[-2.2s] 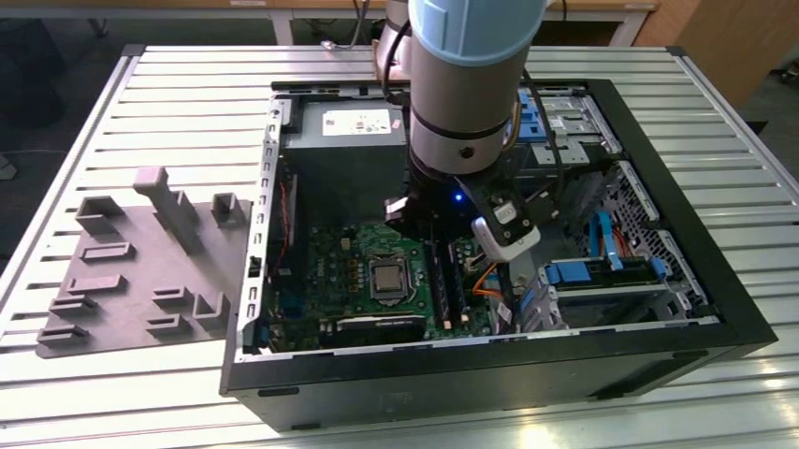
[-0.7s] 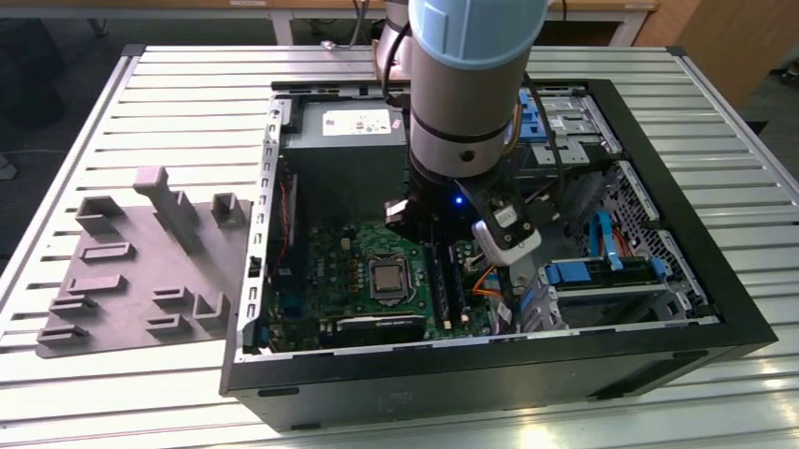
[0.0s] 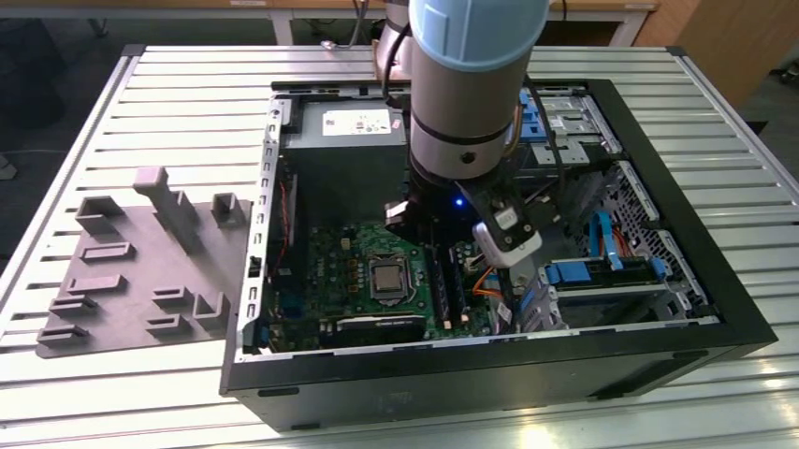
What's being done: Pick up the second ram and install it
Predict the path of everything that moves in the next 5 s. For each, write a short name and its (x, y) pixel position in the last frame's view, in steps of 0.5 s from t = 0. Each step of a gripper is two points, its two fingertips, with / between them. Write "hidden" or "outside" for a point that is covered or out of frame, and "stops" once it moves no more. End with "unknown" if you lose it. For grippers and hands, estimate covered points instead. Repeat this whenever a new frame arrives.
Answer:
gripper: (443, 257)/(442, 257) (443, 258)/(442, 258) (443, 259)/(443, 259) (443, 260)/(443, 260) (444, 261)/(443, 261) (444, 262)/(443, 262) (444, 264)/(444, 264) (445, 266)/(444, 266) (445, 268)/(444, 268) stops

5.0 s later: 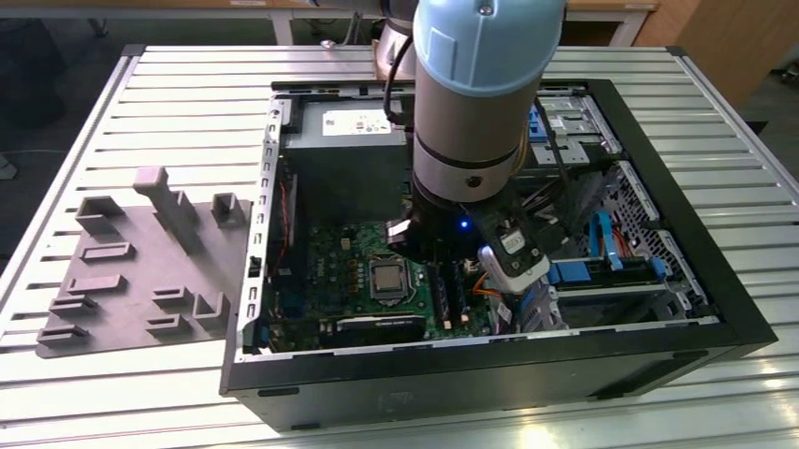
gripper: (446, 273)/(445, 273) (446, 276)/(446, 276) (447, 278)/(446, 278) (447, 281)/(447, 281) (447, 283)/(447, 283) (448, 286)/(447, 286) stops

